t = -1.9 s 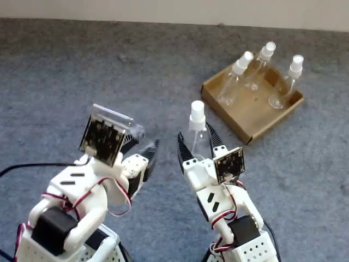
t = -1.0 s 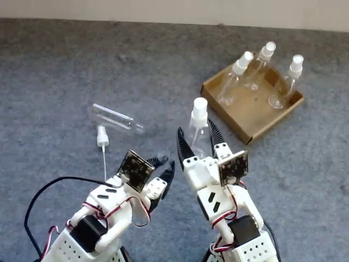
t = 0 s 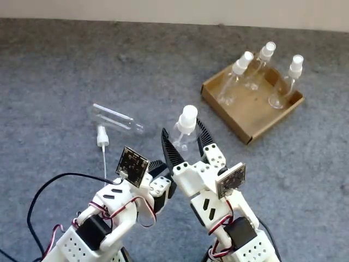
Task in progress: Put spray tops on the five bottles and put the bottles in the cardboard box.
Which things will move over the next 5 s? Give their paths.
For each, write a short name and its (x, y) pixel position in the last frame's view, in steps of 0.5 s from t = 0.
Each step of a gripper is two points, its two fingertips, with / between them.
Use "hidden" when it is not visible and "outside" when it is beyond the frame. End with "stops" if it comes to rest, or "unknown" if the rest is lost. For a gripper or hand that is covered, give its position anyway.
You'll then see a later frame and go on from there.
clear bottle with white spray top: (184, 130) (184, 139) (200, 134) (236, 132) (266, 131) (266, 129) (269, 113) (272, 98) (270, 91) (267, 87) (264, 84)
left gripper: (170, 162)/(177, 165) (168, 153)/(174, 156) (172, 148)/(178, 151) (156, 141)/(163, 142) stops
right gripper: (164, 128)/(195, 118) (165, 132)/(190, 117) (182, 127)/(207, 117) (219, 121)/(247, 116) (255, 111)/(284, 114) (253, 113)/(281, 115) (257, 101)/(283, 105) (261, 90)/(284, 94) (259, 86)/(281, 90) (257, 82)/(279, 87) (255, 77)/(277, 83)

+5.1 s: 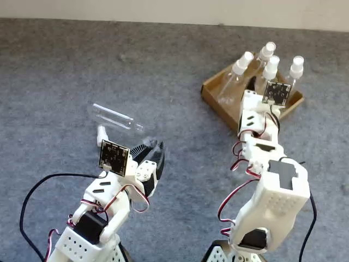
right gripper: (254, 76)/(276, 82) (252, 76)/(275, 81) (251, 76)/(273, 81) (249, 76)/(272, 81) (250, 76)/(273, 81) (252, 76)/(275, 81) (254, 76)/(284, 83) (254, 76)/(284, 83) (253, 80)/(284, 86) stops

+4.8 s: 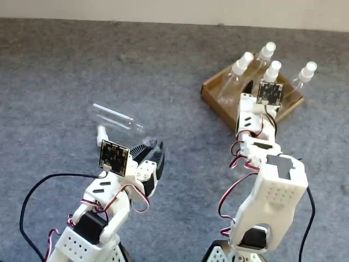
right gripper: (252, 81)/(284, 87) (252, 81)/(284, 87) (252, 86)/(285, 92) (252, 88)/(287, 95) (252, 90)/(289, 97) (254, 92)/(292, 101) (264, 95)/(304, 106) (280, 99)/(321, 114) (305, 113)/(338, 135) (328, 141)/(344, 169) (332, 163)/(337, 193)

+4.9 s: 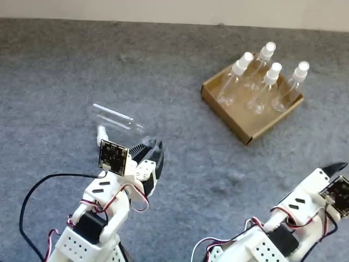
left gripper: (155, 140)/(161, 141) (138, 134)/(145, 134) (122, 127)/(129, 127) (118, 126)/(125, 126) (118, 126)/(125, 126) (118, 126)/(125, 126) (117, 126)/(124, 125) (110, 123)/(117, 122) (103, 121)/(110, 120) (102, 120)/(109, 119) (56, 133)/(65, 128)
right gripper: (347, 163)/(348, 196) (272, 164)/(289, 177) (198, 165)/(229, 157) (180, 168)/(212, 156) (179, 176)/(207, 163) (183, 184)/(207, 171) (184, 182)/(209, 169) (190, 173)/(215, 162) (196, 164)/(222, 155) (196, 160)/(221, 151) (170, 152)/(193, 136)

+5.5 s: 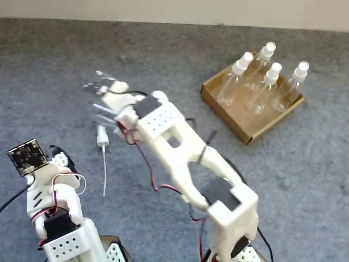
clear bottle without top: (117, 118) hidden hidden hidden hidden hidden hidden (123, 88) (153, 68) stops
right gripper: (116, 131)/(136, 111) (109, 131)/(128, 110) (104, 131)/(122, 109) (106, 130)/(124, 110) (109, 128)/(123, 112) (110, 127)/(122, 112) (107, 119)/(121, 104) (117, 99)/(132, 83) (146, 80)/(162, 64) stops

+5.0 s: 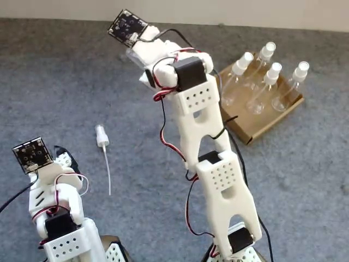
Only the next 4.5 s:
clear bottle without top: (153, 67) (153, 60) (154, 54) (153, 64) (157, 102) (171, 130) hidden hidden hidden (194, 164)
right gripper: (148, 78)/(162, 62) (146, 70)/(164, 53) (144, 61)/(166, 45) (144, 73)/(167, 56) (150, 117)/(171, 97) (166, 143)/(183, 124) (182, 162)/(190, 144) (187, 166)/(193, 143) (184, 157)/(196, 128) (181, 148)/(200, 114)

